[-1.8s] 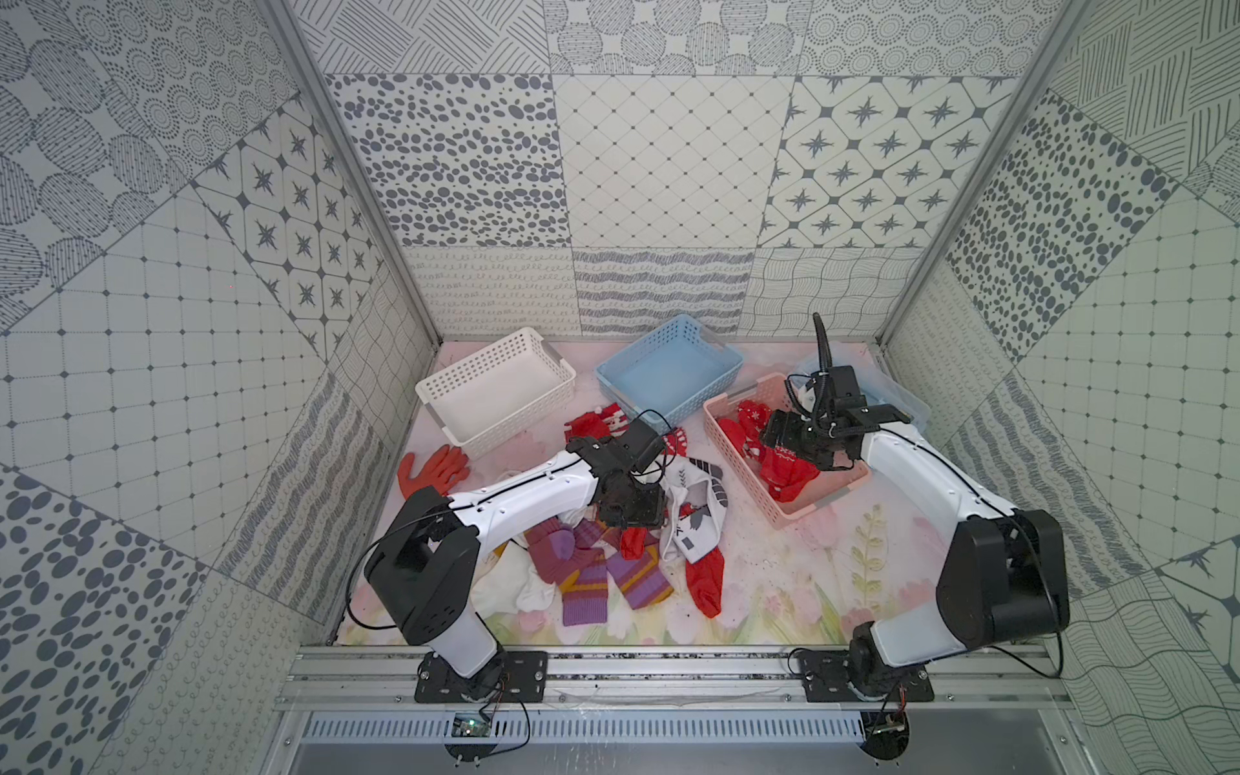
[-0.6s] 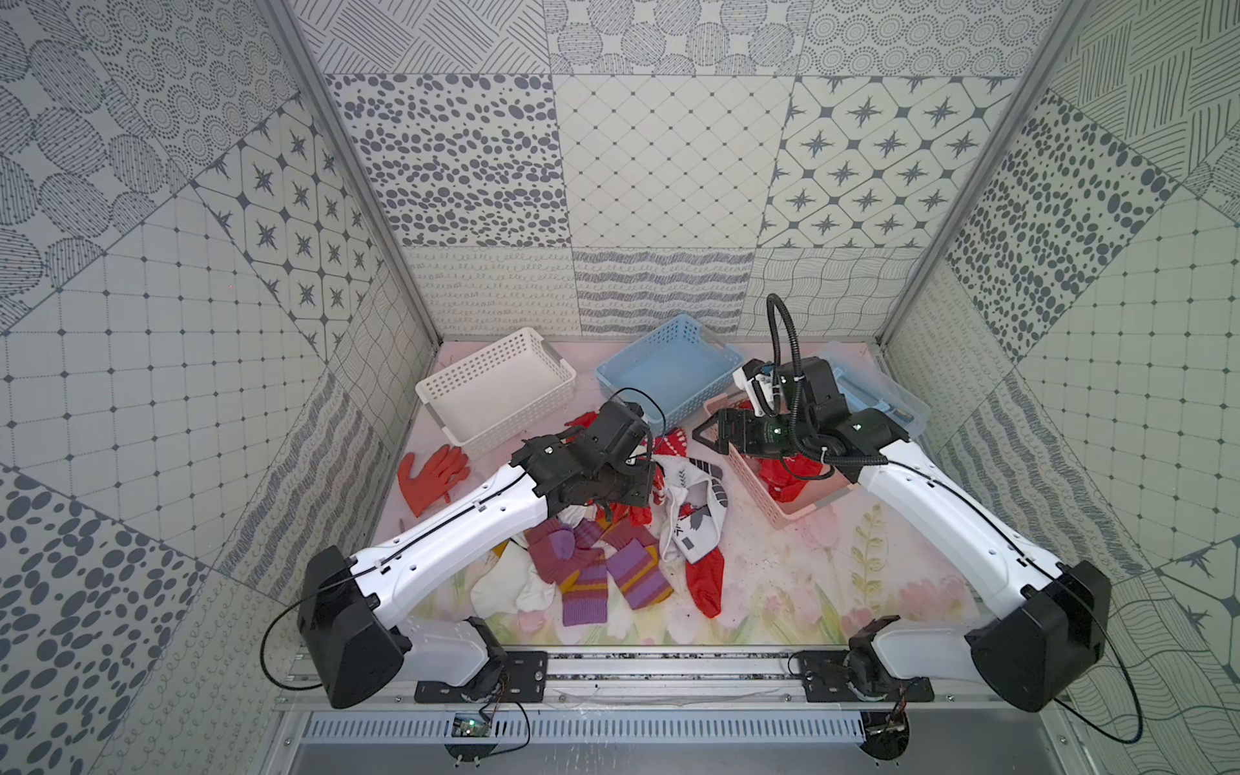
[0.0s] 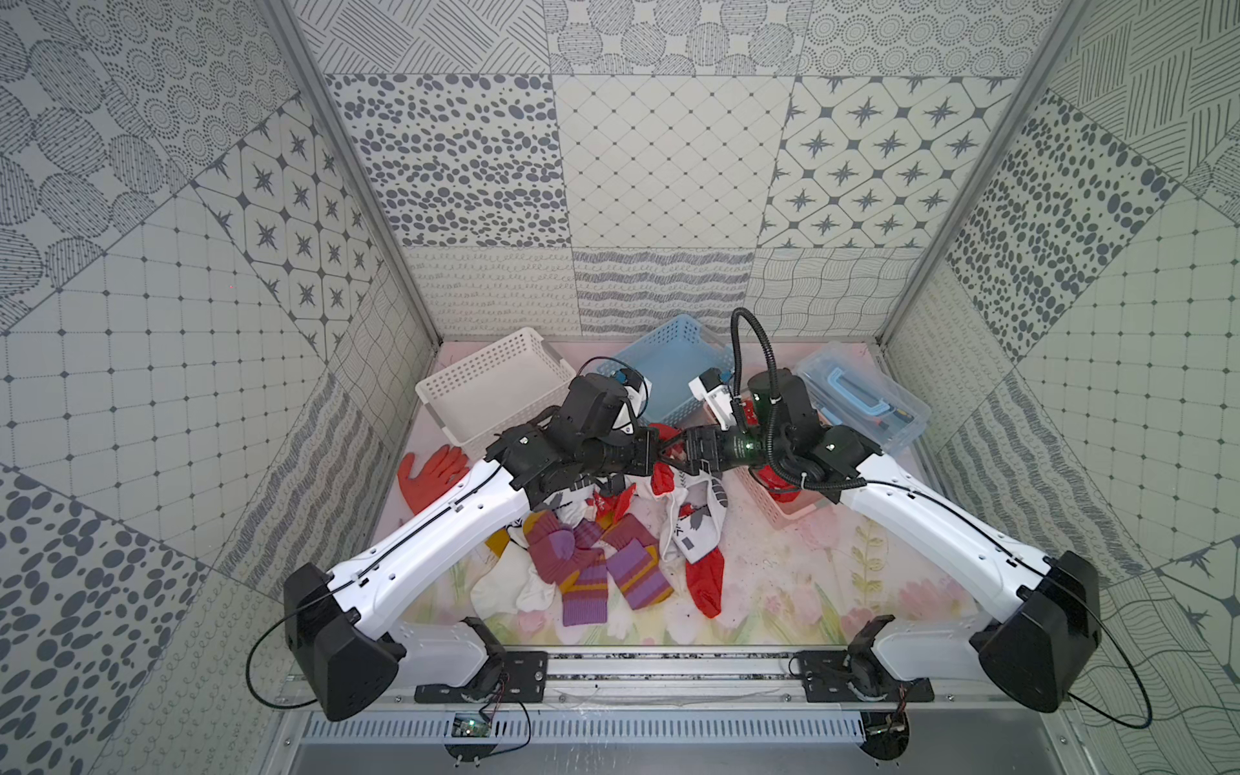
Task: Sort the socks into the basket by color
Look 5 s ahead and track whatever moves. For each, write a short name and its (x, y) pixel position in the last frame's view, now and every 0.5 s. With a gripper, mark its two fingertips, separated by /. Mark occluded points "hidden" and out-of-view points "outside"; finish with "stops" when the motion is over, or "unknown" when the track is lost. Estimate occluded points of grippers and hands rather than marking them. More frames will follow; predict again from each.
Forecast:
red patterned sock: (663, 459) (659, 448) (663, 448) (707, 437) (745, 430) (758, 440) (770, 449) (775, 461) (775, 461) (775, 461) hidden
red sock with pale trim: (614, 506) (614, 506) (614, 506) (614, 506) (614, 506) (614, 506) (614, 506) (614, 506) (617, 495) (624, 480) (647, 450)
robot's left gripper: (663, 448)/(664, 448) (665, 443)/(665, 443) (659, 443)/(666, 443) (643, 448)/(674, 446) (628, 463)/(663, 460) (618, 489)/(653, 488) (618, 499)/(652, 500) (625, 504)/(631, 505) (625, 491)/(626, 491) (634, 465)/(635, 465) (651, 428)/(652, 428)
robot's right gripper: (654, 452)/(681, 448) (655, 442)/(661, 439) (664, 439)/(665, 439) (701, 421)/(702, 421) (772, 422)/(773, 422) (798, 466)/(799, 467) (782, 467)/(809, 479) (762, 434)/(806, 450) (720, 426)/(761, 435) (676, 440)/(711, 441) (661, 464)/(691, 453)

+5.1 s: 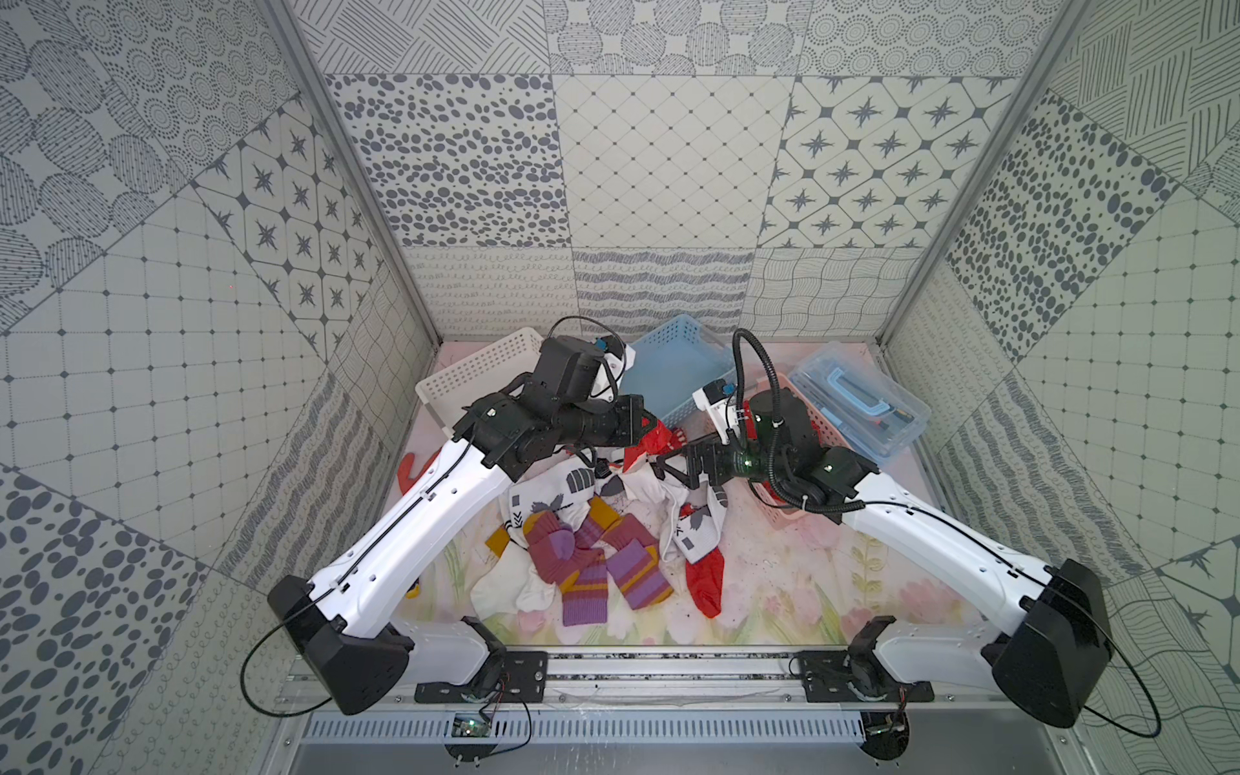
red sock with pale trim: (651, 444) (656, 430) (665, 425) (709, 420) (777, 437) (790, 468) stops
robot's left gripper: (654, 422)/(655, 422) (663, 409)/(664, 409) (666, 409)/(667, 409) (632, 420)/(660, 412) (622, 439)/(652, 433) (613, 453)/(645, 449) (615, 465)/(647, 462) (625, 482)/(656, 480) (640, 482)/(641, 482) (636, 472)/(637, 472) (635, 436)/(635, 436)
robot's right gripper: (657, 461)/(687, 448) (641, 437)/(676, 414) (645, 421)/(646, 420) (701, 422)/(702, 422) (779, 438)/(780, 439) (776, 467)/(782, 470) (765, 451)/(806, 470) (740, 435)/(785, 446) (700, 449)/(741, 452) (672, 452)/(709, 451) (641, 459)/(671, 449)

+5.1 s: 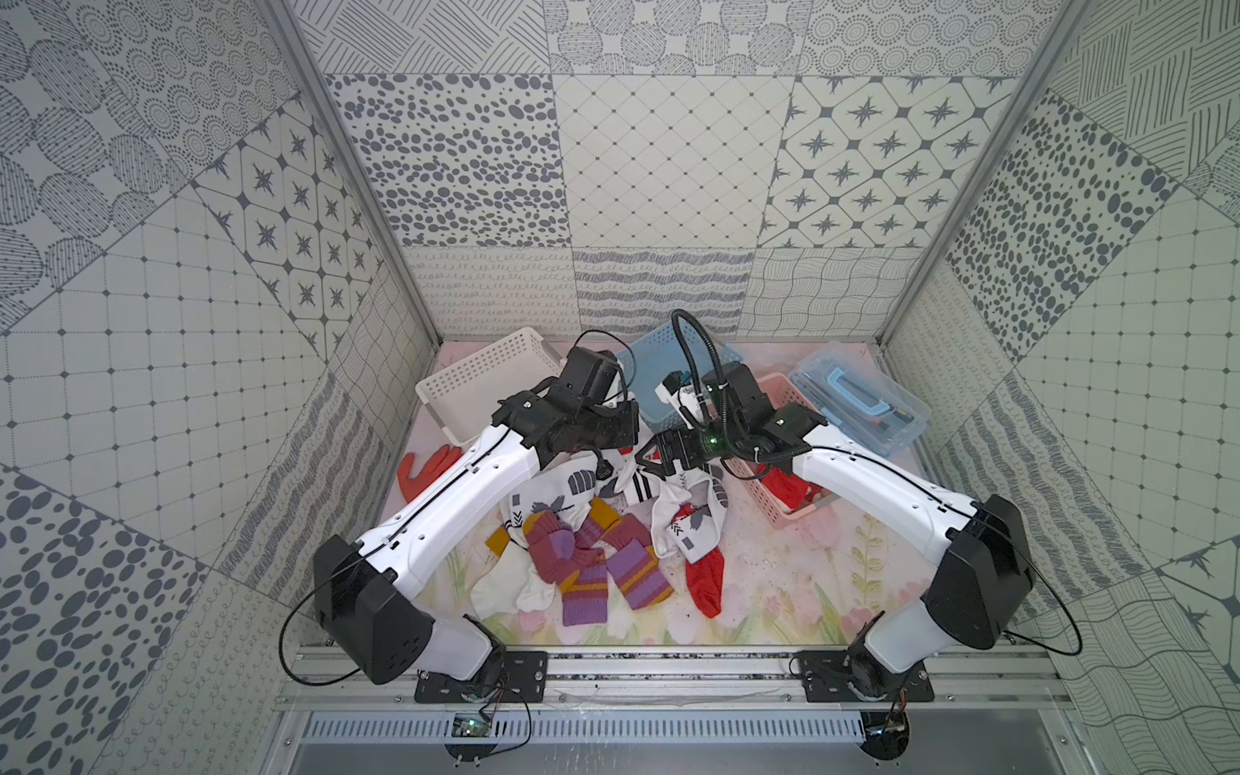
white sock with black stripes: (637, 461) (644, 453) (646, 424) (649, 384) (658, 355) (672, 363) (670, 387) stops
robot's left gripper: (635, 428)/(636, 428) (641, 417)/(642, 417) (623, 422)/(649, 417) (595, 440)/(626, 433) (588, 454)/(619, 449) (586, 459)/(617, 454) (583, 466)/(615, 462) (607, 473)/(640, 471) (643, 483)/(675, 484) (663, 495)/(664, 495) (662, 474)/(663, 474)
robot's right gripper: (637, 457)/(667, 445) (640, 434)/(647, 430) (644, 418)/(645, 418) (652, 371)/(654, 371) (659, 335)/(660, 335) (667, 350)/(668, 350) (662, 375)/(674, 376) (654, 365)/(689, 368) (670, 370)/(708, 372) (679, 400)/(717, 401) (673, 433)/(703, 432)

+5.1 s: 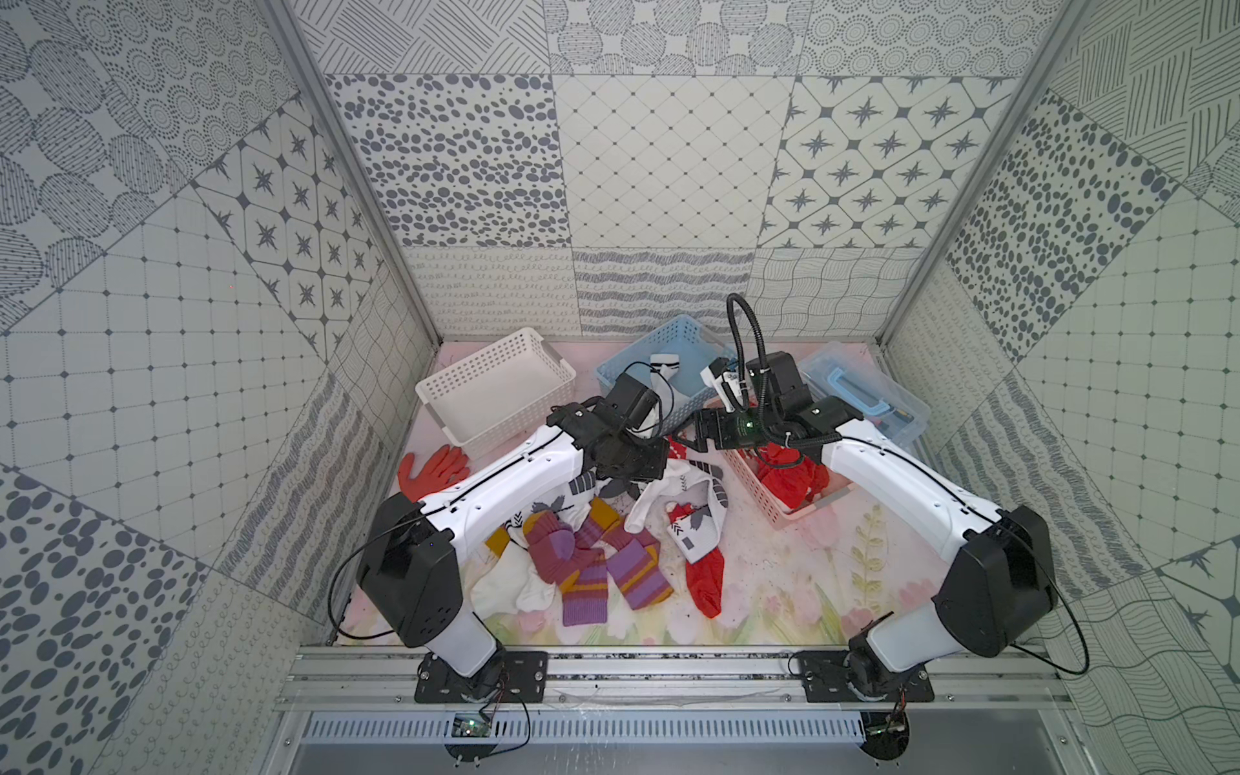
white sock with black stripes: (657, 494) (651, 471) (652, 461) (654, 456) (656, 448) (663, 404) (668, 373) (671, 378) stops
robot's left gripper: (661, 471)/(662, 471) (652, 437)/(652, 437) (663, 431)/(663, 431) (666, 420)/(667, 420) (650, 415)/(669, 413) (625, 415)/(655, 408) (605, 429)/(635, 421) (613, 447)/(643, 441) (632, 454)/(661, 451) (654, 464)/(682, 462) (679, 471)/(708, 474)
robot's right gripper: (672, 436)/(702, 434) (659, 455)/(686, 440) (642, 452)/(668, 431) (643, 440)/(645, 439) (646, 433)/(648, 432) (654, 394)/(656, 393) (669, 331)/(671, 331) (672, 359)/(674, 359) (661, 362)/(688, 363) (676, 359)/(713, 360) (702, 396)/(741, 398)

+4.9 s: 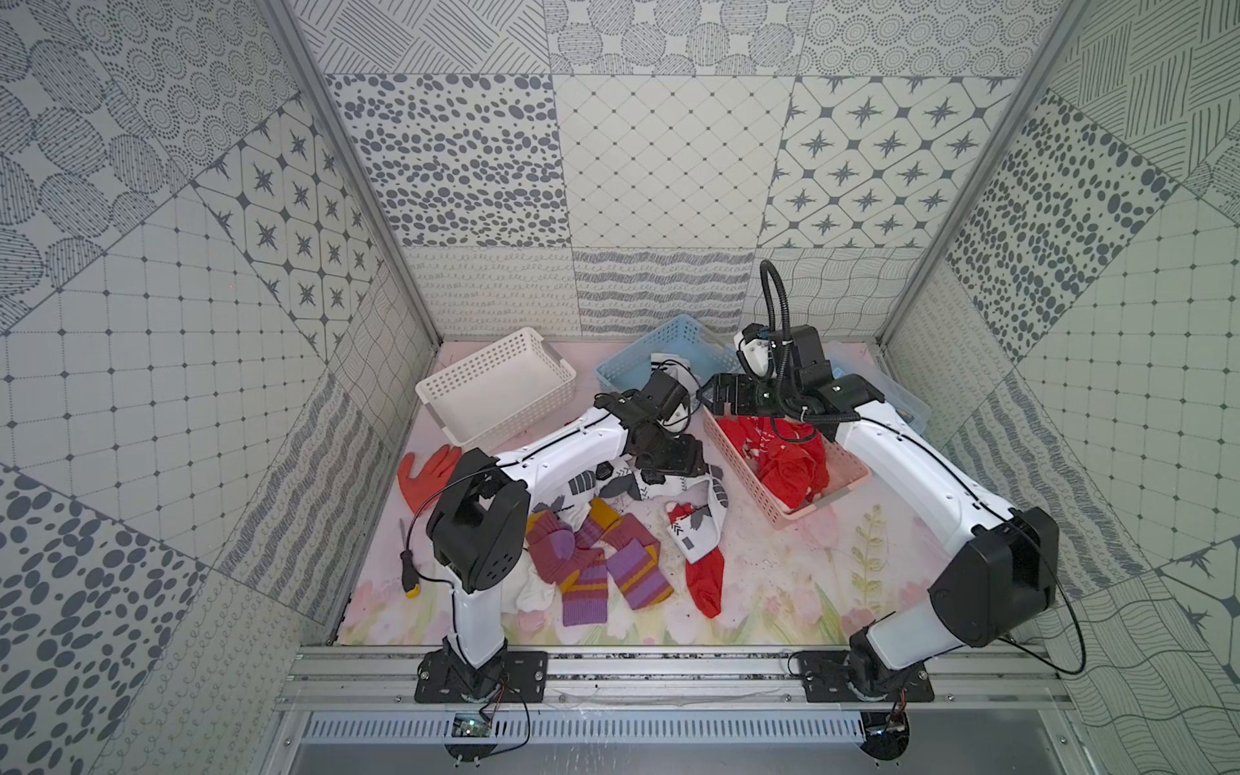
white sock with gray patches: (699, 508) (699, 508) (697, 508) (692, 512) (690, 513) (684, 513) (668, 489) (650, 462) (644, 455) (643, 439) (652, 383)
robot's left gripper: (676, 471)/(705, 472) (692, 474)/(723, 480) (701, 476)/(706, 477) (697, 480)/(698, 480) (684, 479)/(709, 487) (696, 489)/(697, 489) (669, 450)/(670, 450) (650, 430)/(651, 430) (645, 417)/(646, 417) (635, 409)/(650, 409) (595, 416)/(619, 413)
robot's right gripper: (699, 394)/(737, 396) (713, 407)/(753, 409) (726, 411)/(768, 415) (721, 410)/(762, 414) (718, 411)/(759, 414) (715, 407)/(754, 411) (703, 401)/(734, 399) (659, 424)/(683, 408) (632, 439)/(654, 420) (634, 417)/(636, 416) (643, 352)/(645, 352)

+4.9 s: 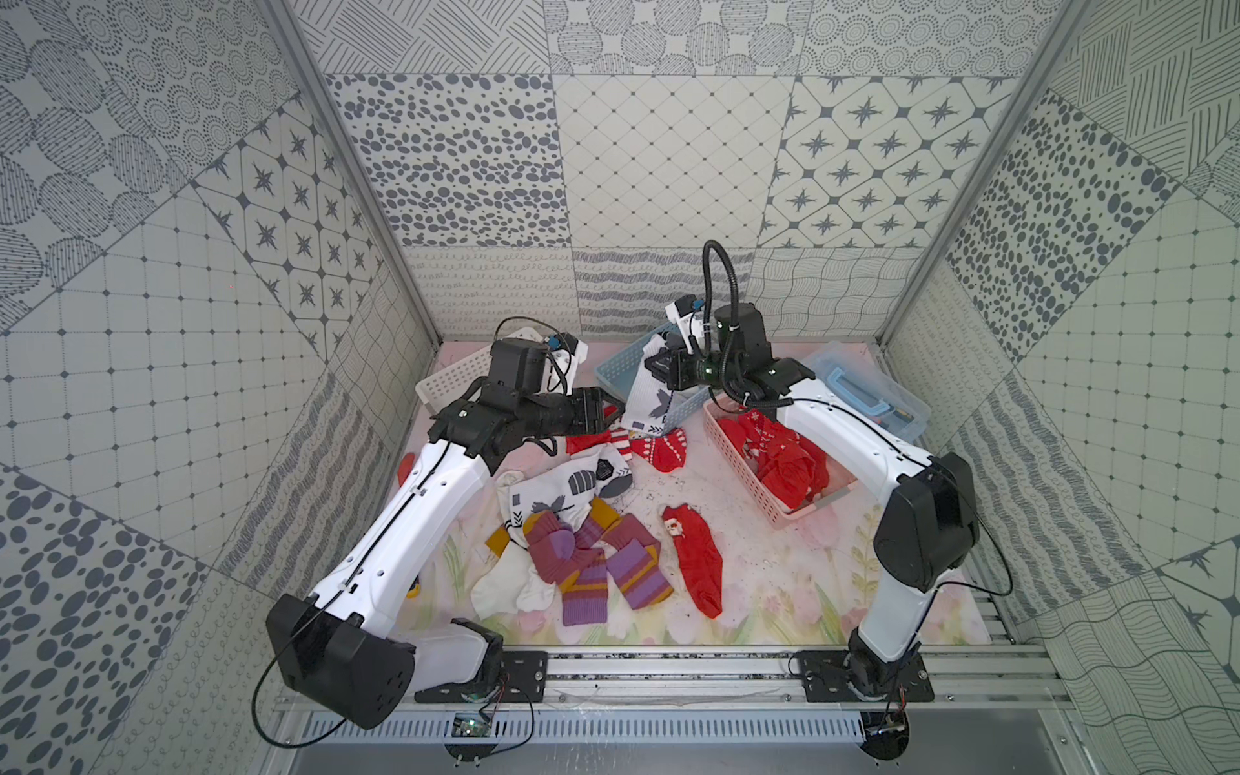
white sock with gray patches: (566, 490) (566, 490) (566, 490) (566, 490) (566, 490) (566, 490) (566, 490) (566, 490) (566, 490) (583, 473) (599, 459)
robot's left gripper: (601, 411)/(624, 408) (583, 441)/(608, 437) (577, 454)/(603, 449) (572, 461)/(599, 456) (568, 466)/(597, 463) (571, 468)/(600, 468) (584, 468)/(585, 468) (581, 448)/(609, 451) (602, 459)/(603, 459) (608, 436)/(609, 436) (610, 409)/(610, 409)
robot's right gripper: (644, 364)/(646, 363) (644, 332)/(645, 332) (655, 358)/(658, 358) (653, 355)/(682, 354) (657, 353)/(694, 351) (663, 350)/(702, 349) (658, 363)/(695, 361) (658, 361)/(695, 359) (659, 367)/(696, 365) (657, 368)/(691, 366) (635, 418)/(662, 404)

